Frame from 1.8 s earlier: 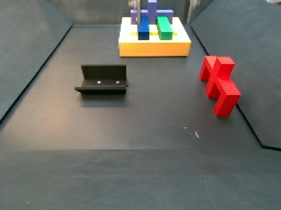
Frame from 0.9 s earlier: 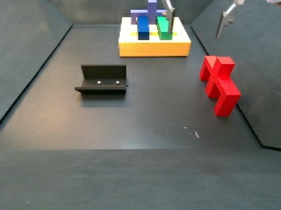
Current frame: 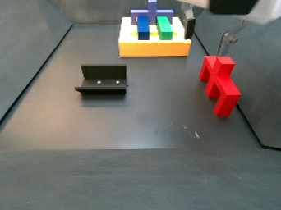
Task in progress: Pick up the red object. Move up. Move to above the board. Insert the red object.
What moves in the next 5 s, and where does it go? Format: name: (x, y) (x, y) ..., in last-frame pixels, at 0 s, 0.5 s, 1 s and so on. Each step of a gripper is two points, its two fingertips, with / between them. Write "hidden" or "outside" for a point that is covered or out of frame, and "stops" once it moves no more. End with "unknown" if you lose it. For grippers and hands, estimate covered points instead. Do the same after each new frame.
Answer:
red three-legged block: (219, 83) (219, 83) (219, 83) (218, 83) (218, 83) (217, 81) (215, 78) (215, 75) (224, 50) (247, 4) (237, 0)
gripper: (188, 38)/(219, 53) (195, 45)/(215, 63) (213, 52)/(224, 71) (216, 59)/(227, 78) (219, 64)/(227, 76) (219, 65)/(225, 73) (216, 62)/(222, 70) (215, 58)/(221, 66) (223, 38)/(230, 46) outside outside

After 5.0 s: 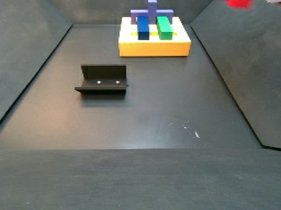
red three-legged block: (237, 0) hidden hidden hidden hidden hidden (154, 5) (154, 9) (154, 10) (153, 11) (154, 16)
gripper: outside outside outside outside outside outside outside outside outside outside (149, 1)/(160, 1)

